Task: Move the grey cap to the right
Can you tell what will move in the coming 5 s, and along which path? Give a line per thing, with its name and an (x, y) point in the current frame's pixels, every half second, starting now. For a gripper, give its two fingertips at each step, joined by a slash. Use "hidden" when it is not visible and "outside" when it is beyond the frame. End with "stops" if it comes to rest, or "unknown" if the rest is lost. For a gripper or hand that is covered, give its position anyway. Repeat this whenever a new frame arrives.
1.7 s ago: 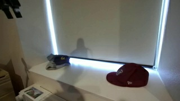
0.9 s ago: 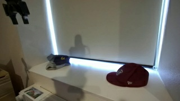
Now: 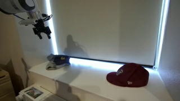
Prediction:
gripper: (50, 38)/(42, 39) (55, 40)/(49, 38) (51, 50)/(46, 45) (51, 47)/(47, 42) (54, 51)/(51, 45) (52, 50)/(49, 44) (52, 52)/(50, 45) (52, 52)/(51, 46) (48, 50)/(48, 45) (51, 55)/(50, 49) (51, 55)/(51, 50)

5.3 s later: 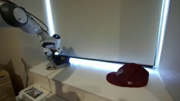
grey cap: (54, 59) (54, 59) (55, 58) (57, 52) (61, 45) (67, 41) (64, 34) (61, 23) (55, 16) (47, 19) (45, 26)
gripper: (53, 58)/(53, 53) (53, 58)/(53, 54) (53, 57)/(53, 56) (57, 49)/(57, 49) (57, 36)/(57, 36) (65, 34)/(65, 34) (66, 27)/(66, 27) (57, 12)/(57, 12) (60, 2)/(60, 1) (44, 9)/(44, 8) (41, 17)/(41, 17)

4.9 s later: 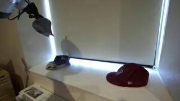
grey cap: (43, 27) (51, 25) (63, 20) (75, 16) (91, 10) (99, 7) (108, 5) (136, 5) (138, 20) (137, 24) (136, 24)
gripper: (40, 16)/(40, 16) (48, 16)/(48, 15) (63, 11)/(63, 10) (72, 5)/(72, 4) outside outside outside outside (147, 1)/(147, 1) (145, 6)/(145, 6) (138, 10)/(139, 9)

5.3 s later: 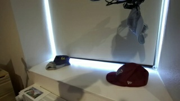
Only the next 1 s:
grey cap: (136, 24) (122, 51) (114, 66)
gripper: (138, 10)/(139, 9) (128, 8)/(132, 6) outside

